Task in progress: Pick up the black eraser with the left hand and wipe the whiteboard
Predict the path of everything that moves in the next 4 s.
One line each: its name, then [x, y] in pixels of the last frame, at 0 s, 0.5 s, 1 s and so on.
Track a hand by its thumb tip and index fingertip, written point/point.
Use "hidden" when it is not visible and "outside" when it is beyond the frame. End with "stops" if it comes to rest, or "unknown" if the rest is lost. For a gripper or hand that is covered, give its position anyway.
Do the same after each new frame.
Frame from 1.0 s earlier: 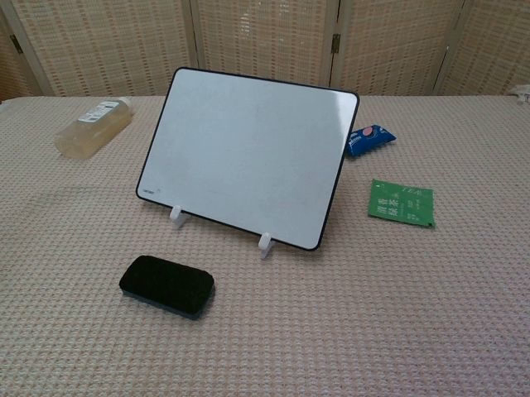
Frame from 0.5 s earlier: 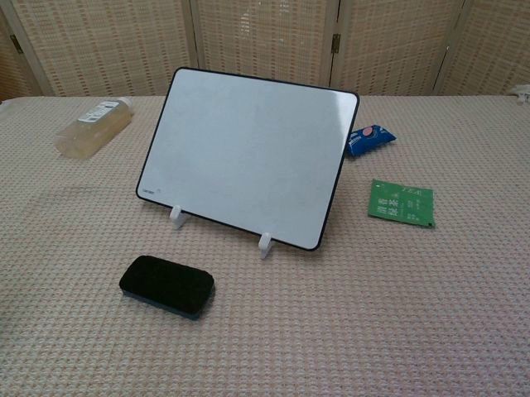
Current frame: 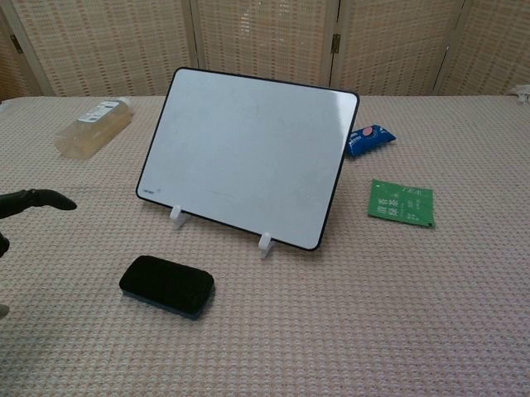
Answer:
black whiteboard eraser: [167, 286] [167, 286] [167, 286] [167, 286] [171, 246] [187, 173] [229, 151] [252, 153] [261, 156]
silver five-fingered robot hand: [6, 310]/[74, 206] [99, 302]/[147, 241] [112, 301]/[173, 251] [132, 300]/[179, 260] [147, 263]/[177, 224] [168, 193]/[188, 149] [213, 172]/[229, 131] [236, 172]/[252, 133] [244, 187]/[265, 126]

